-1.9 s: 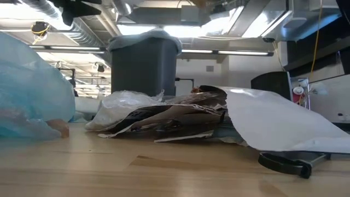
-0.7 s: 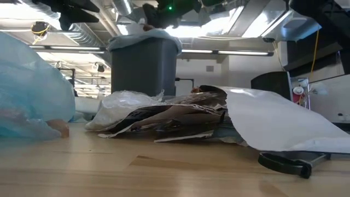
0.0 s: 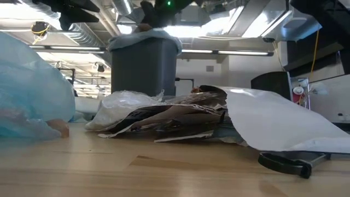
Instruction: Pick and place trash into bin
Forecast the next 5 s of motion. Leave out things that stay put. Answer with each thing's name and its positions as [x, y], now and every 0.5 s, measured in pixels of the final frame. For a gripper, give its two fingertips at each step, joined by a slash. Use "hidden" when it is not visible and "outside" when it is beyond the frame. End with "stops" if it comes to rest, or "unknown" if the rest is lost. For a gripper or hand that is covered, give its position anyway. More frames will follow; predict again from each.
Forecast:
clear and brown plastic wrapper: [194, 99] [194, 99] [194, 99] [194, 99] [194, 99] [194, 99] [194, 99] [194, 99] [194, 99] [194, 97] [192, 88]
robot's left gripper: [101, 22]/[101, 14] [111, 10]/[113, 2] [139, 19]/[144, 15] [147, 57]/[153, 54] [146, 83]/[153, 82] [151, 61]/[157, 58] [140, 22]/[144, 18] [122, 15]/[124, 10] [113, 31]/[113, 25] stops
robot's right gripper: [140, 27]/[146, 28] [152, 11]/[158, 14] [164, 9]/[169, 11] [173, 7]/[177, 9] [172, 12]/[174, 14] [172, 12]/[175, 14] [172, 12]/[175, 15] outside/[179, 5] [197, 42]/[197, 48] [187, 65]/[186, 74] [204, 124]/[201, 125]

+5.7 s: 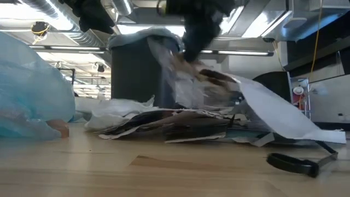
clear and brown plastic wrapper: [190, 76] [157, 11] [155, 18] hidden hidden hidden hidden hidden hidden hidden hidden
crumpled white plastic bag: [122, 114] [122, 114] [122, 114] [122, 114] [122, 114] [122, 114] [124, 111] [149, 85] [163, 10] hidden hidden
torn black and red cardboard: [164, 125] [164, 125] [164, 125] [164, 125] [164, 125] [164, 125] [166, 122] [176, 121] [184, 125] stops
large torn white sheet: [279, 111] [290, 128] [290, 128] [290, 128] [290, 128] [290, 128] [291, 128] [298, 127] [302, 126] stops
robot's left gripper: [112, 32]/[113, 26] [113, 31]/[113, 24] [109, 5]/outside [108, 9]/[108, 0] [107, 11]/[107, 3] [107, 11]/[108, 2] [107, 14]/[107, 6] [107, 15]/[108, 7] [110, 11]/[111, 2] [114, 3]/outside [114, 4]/outside
robot's right gripper: [183, 64]/[183, 64] outside [157, 6]/[157, 6] [157, 15]/[164, 20] [172, 9]/[175, 18] [167, 65]/[166, 70] [156, 123]/[157, 123] [175, 119]/[175, 119] [168, 1]/[168, 1] [165, 11]/[165, 11] [166, 16]/[173, 22]

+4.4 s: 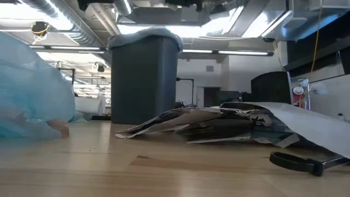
white paper piece: hidden hidden hidden hidden hidden hidden hidden hidden [210, 74] [173, 36] [151, 13]
large torn white sheet: [302, 126] [302, 126] [302, 126] [302, 126] [302, 126] [303, 124] [303, 121] [303, 118] stops
robot's left gripper: [115, 3]/outside [114, 4]/outside [112, 8]/outside [112, 8]/outside [110, 11]/[111, 3] stops
robot's right gripper: [166, 3]/[166, 3] [163, 22]/[170, 27] [180, 12]/[183, 22] [224, 78]/[223, 82] [228, 95]/[227, 101] [242, 110]/[238, 116] [246, 112]/[241, 118] [244, 122]/[244, 122] [195, 39]/[195, 39] outside [162, 12]/[165, 13]

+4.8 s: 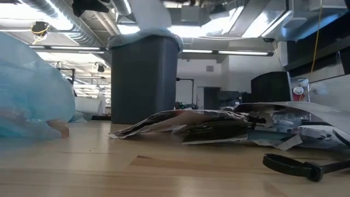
white paper piece: hidden hidden hidden hidden hidden [255, 106] [234, 85] [200, 50] [166, 16] [169, 18] [172, 26]
robot's right gripper: [161, 1]/[161, 1] outside [201, 19]/[199, 30] [258, 98]/[255, 102] [266, 115]/[269, 127] [247, 99]/[249, 115] [229, 78]/[229, 78] outside outside [162, 8]/[167, 13] outside/[169, 1]

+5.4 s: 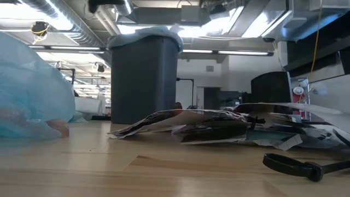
glossy white paper scrap: hidden hidden hidden hidden hidden hidden hidden hidden hidden [200, 105] [182, 68]
robot's left gripper: [127, 5]/outside [159, 26]/[164, 21] [163, 59]/[168, 56] [148, 85]/[154, 84] [147, 37]/[151, 33] [134, 3]/outside [123, 44]/[124, 36] [137, 86]/[138, 81] [154, 126]/[157, 126] [162, 126]/[165, 125] [157, 71]/[159, 65]
robot's right gripper: outside outside outside outside outside [210, 26]/[211, 34] [212, 80]/[221, 99] [213, 106]/[225, 120] [207, 117]/[219, 130] [197, 108]/[201, 115] [195, 67]/[195, 67]

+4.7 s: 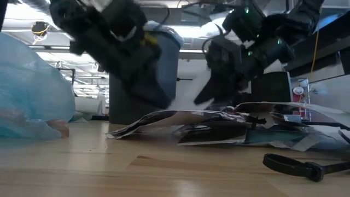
glossy white paper scrap: [190, 96] [175, 44] [167, 10] [167, 8] hidden hidden hidden hidden hidden hidden hidden
torn black and red cardboard: [177, 126] [177, 126] [177, 126] [177, 126] [177, 126] [177, 126] [177, 127] [176, 127] [175, 127] [172, 126] [164, 128]
large torn white sheet: [304, 114] [304, 114] [304, 114] [304, 114] [304, 114] [304, 114] [303, 114] [303, 114] [302, 114] [299, 111] [292, 113]
robot's left gripper: [164, 104]/[167, 102] [152, 39]/[153, 30] outside outside outside [145, 24]/[148, 14] [147, 53]/[151, 45] [147, 79]/[151, 73] [146, 80]/[150, 73] [147, 74]/[151, 66] outside
robot's right gripper: [197, 101]/[197, 102] [190, 27]/[190, 27] outside [168, 18]/[168, 18] [174, 12]/[178, 16] outside/[208, 3] [233, 43]/[228, 54] [233, 103]/[238, 111] [213, 121]/[218, 132] [209, 116]/[210, 117] [200, 41]/[200, 41]

